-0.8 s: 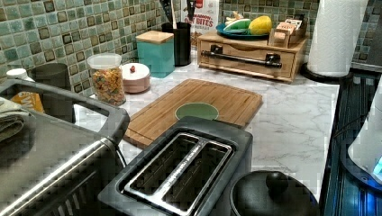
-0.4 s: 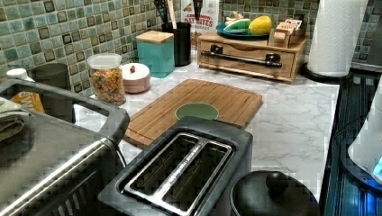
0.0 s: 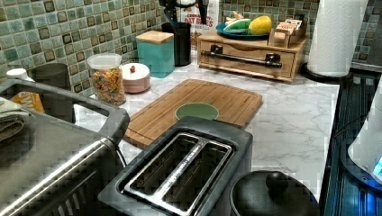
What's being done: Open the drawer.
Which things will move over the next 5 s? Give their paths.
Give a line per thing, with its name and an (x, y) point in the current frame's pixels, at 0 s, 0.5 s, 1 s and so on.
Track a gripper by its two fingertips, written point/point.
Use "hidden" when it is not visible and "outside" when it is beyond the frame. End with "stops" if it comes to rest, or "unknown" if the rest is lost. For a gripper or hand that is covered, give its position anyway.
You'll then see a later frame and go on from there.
wooden drawer with black handle: (251, 54) (251, 54) (251, 54) (251, 54) (251, 54) (251, 54) (251, 54) (251, 54) (251, 54) (248, 56) (242, 61)
black robot gripper: (175, 28)/(204, 24) (190, 37)/(208, 28) (210, 38)/(224, 27) (219, 39)/(231, 28) (218, 45)/(230, 33) (227, 63)/(237, 50) (231, 76)/(241, 63) (230, 82)/(240, 69) (228, 81)/(238, 67) (219, 81)/(235, 68) (208, 89)/(227, 76)

